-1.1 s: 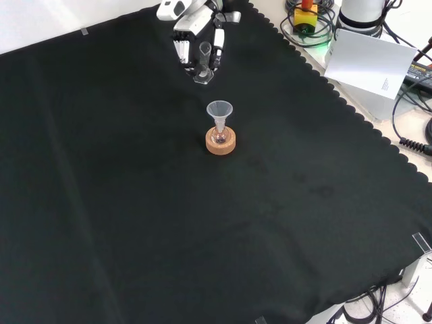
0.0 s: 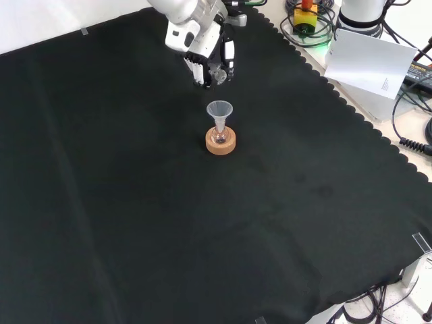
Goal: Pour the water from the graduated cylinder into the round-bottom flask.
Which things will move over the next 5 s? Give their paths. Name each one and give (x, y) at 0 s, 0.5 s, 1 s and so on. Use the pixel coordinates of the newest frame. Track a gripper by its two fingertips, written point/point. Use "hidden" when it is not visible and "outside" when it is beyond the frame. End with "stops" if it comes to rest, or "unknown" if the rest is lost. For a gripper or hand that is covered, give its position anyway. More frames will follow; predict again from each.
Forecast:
clear graduated cylinder: (216, 73) (216, 73) (217, 76) (216, 78) (217, 79) (219, 78) (222, 77) (223, 77) stops
robot gripper: (208, 82)/(225, 77) (208, 82)/(225, 76) (209, 86)/(225, 78) (209, 89)/(225, 78) (210, 88)/(226, 77) (212, 87)/(228, 76) (214, 86)/(230, 74) stops

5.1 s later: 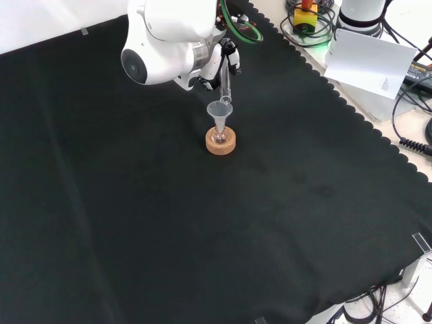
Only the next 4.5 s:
clear graduated cylinder: (225, 79) (224, 79) (223, 78) (222, 77) (222, 77) (221, 77) (220, 75) (218, 71) (213, 66) (208, 63)
robot gripper: (217, 86)/(232, 73) (216, 85)/(232, 72) (215, 84)/(231, 71) (214, 84)/(230, 71) (214, 83)/(230, 70) (213, 83)/(229, 70) (212, 81)/(229, 69) (210, 79)/(227, 67) (206, 75)/(222, 66) (202, 74)/(219, 67)

